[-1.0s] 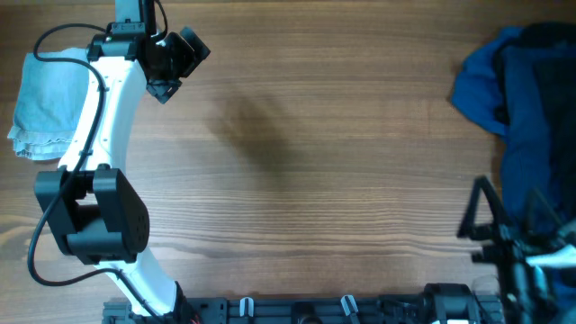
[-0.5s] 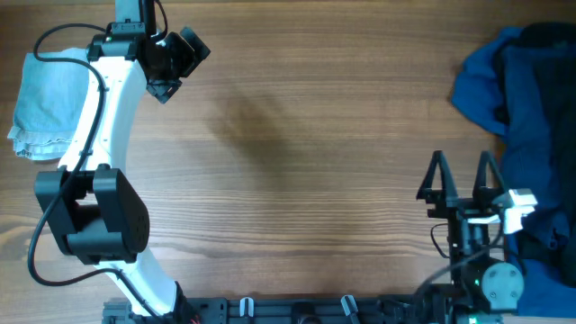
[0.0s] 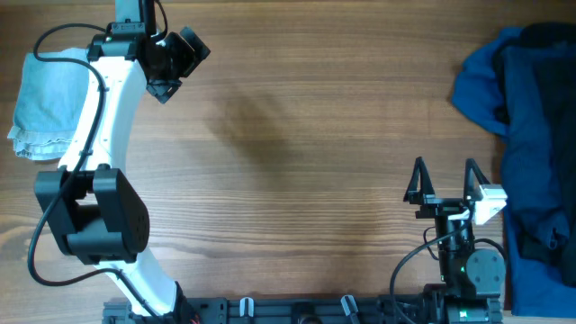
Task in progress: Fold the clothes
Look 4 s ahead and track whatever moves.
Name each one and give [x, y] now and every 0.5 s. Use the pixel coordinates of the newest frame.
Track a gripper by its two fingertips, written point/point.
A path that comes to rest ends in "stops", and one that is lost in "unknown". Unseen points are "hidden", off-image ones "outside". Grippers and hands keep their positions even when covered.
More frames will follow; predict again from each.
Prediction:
robot's left gripper: [178, 84]/[207, 53] [178, 84]/[207, 53] [178, 84]/[207, 53] [90, 108]/[134, 85] [123, 144]/[160, 130] [133, 163]/[167, 149] [147, 173]/[180, 161] [149, 176]/[191, 168] [149, 176]/[191, 168]

